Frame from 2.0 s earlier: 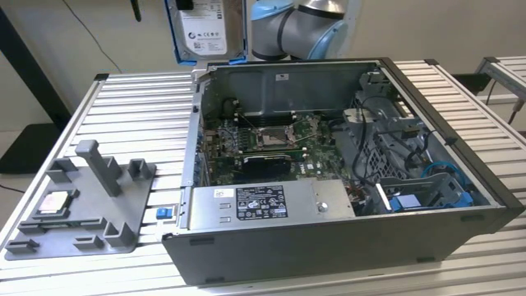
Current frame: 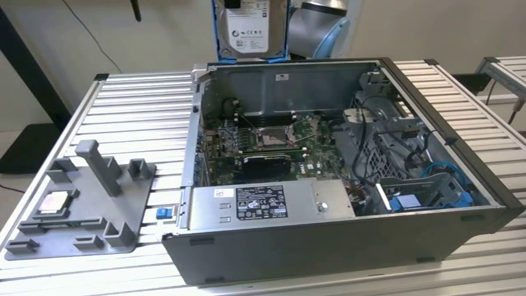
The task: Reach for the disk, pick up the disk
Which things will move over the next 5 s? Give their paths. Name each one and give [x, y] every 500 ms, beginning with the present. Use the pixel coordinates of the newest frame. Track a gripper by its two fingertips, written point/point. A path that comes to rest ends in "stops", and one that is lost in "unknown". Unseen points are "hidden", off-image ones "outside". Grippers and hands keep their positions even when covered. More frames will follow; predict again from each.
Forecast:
hard disk in blue caddy: [251, 21] [261, 21] [270, 21] [279, 21] [289, 20] [298, 20] [308, 19] [317, 19] [327, 19] [336, 18] [345, 18]
gripper: [232, 9]/[232, 9] [241, 8]/[241, 8] [251, 8]/[251, 8] [261, 8]/[261, 8] [272, 7]/[272, 7] [282, 7]/[282, 7] [292, 7]/[292, 7] [301, 7]/[301, 7] [311, 6]/[311, 6] [320, 6]/[320, 6] [329, 6]/[329, 6]

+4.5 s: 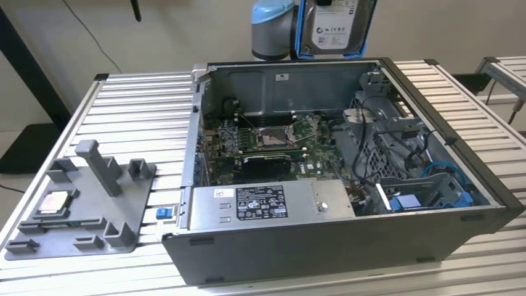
hard disk in blue caddy: [336, 18] [345, 18] [353, 18] [362, 17] [369, 17] [376, 16] [378, 16] [379, 17] [380, 18] [382, 19] [385, 21]
gripper: [320, 6]/[320, 6] [329, 6]/[329, 6] [337, 6]/[337, 6] [346, 5]/[346, 5] [354, 5]/[354, 5] [361, 5]/[361, 5] [364, 5]/[364, 5] [364, 5]/[364, 5] [365, 6]/[365, 6] stops

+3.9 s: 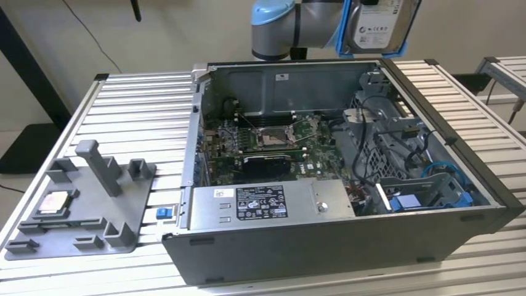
hard disk in blue caddy: [380, 17] [382, 19] [384, 21] [387, 22] [389, 24] [392, 27] [398, 29] [404, 32] [411, 34] [418, 37] [425, 40]
gripper: [364, 6]/[364, 6] [366, 7]/[366, 7] [367, 8]/[367, 8] [370, 11]/[370, 11] [372, 14]/[372, 14] [375, 17]/[375, 17] [381, 20]/[381, 20] [387, 23]/[387, 23] [394, 26]/[394, 26] [401, 30]/[401, 30] [408, 34]/[408, 34]

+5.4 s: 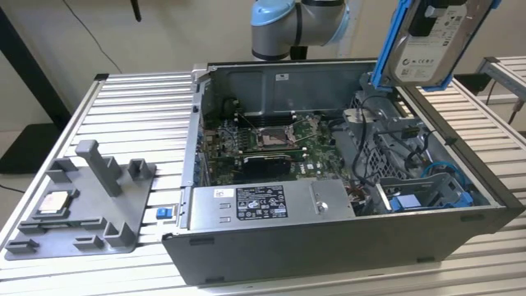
hard disk in blue caddy: [430, 43] [434, 47] [438, 52] [444, 57] [449, 64] [452, 71] [454, 78] [455, 84] [459, 92] [460, 99] [458, 104]
gripper: [412, 37]/[412, 37] [416, 42]/[416, 42] [419, 47]/[419, 47] [424, 52]/[424, 52] [431, 61]/[431, 61] [434, 69]/[434, 69] [436, 77]/[436, 77] [434, 84]/[434, 84] [439, 94]/[439, 94] [440, 102]/[440, 102] [437, 108]/[437, 108]

